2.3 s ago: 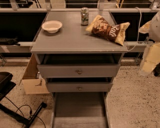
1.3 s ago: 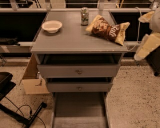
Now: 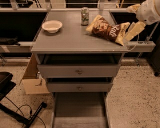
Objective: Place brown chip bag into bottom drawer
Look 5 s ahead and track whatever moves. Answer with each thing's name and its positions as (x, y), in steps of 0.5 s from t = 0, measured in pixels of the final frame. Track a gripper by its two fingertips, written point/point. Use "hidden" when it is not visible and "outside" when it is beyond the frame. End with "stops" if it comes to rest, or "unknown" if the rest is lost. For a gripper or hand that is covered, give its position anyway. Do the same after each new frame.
brown chip bag: (108, 30) (108, 30) (108, 30) (108, 30) (108, 30) (107, 30) (106, 30) (109, 24) (112, 19) (119, 15) (133, 13)
robot gripper: (125, 41)/(128, 9) (118, 40)/(123, 13) (112, 39)/(119, 16) (112, 41)/(119, 21) (111, 42)/(118, 24) (110, 40)/(115, 29) (110, 39)/(112, 34) (115, 32)/(117, 27) (120, 26)/(122, 21) (124, 21)/(125, 16) outside

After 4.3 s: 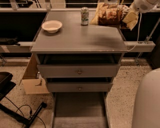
brown chip bag: (114, 16) (128, 13) (142, 11) (135, 35) (127, 53) (125, 54) (124, 66) (122, 82) (119, 97) (111, 100) (103, 104)
robot gripper: (124, 21)/(125, 16) outside outside (147, 44)/(150, 39) (139, 62)/(142, 57) (137, 63)/(140, 58) (135, 74)/(138, 70) (131, 90)/(134, 86) (127, 105)/(130, 101) (119, 107)/(121, 103) (112, 110)/(113, 105)

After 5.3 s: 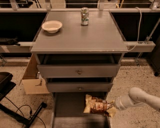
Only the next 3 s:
brown chip bag: (99, 106) (95, 109) (92, 112) (92, 114) (92, 116) stops
robot gripper: (106, 111)/(108, 107) (102, 113)/(103, 109) (98, 116)/(100, 112) (98, 119)/(101, 109) (99, 121)/(101, 107) (100, 123)/(102, 104) (102, 125)/(103, 104)

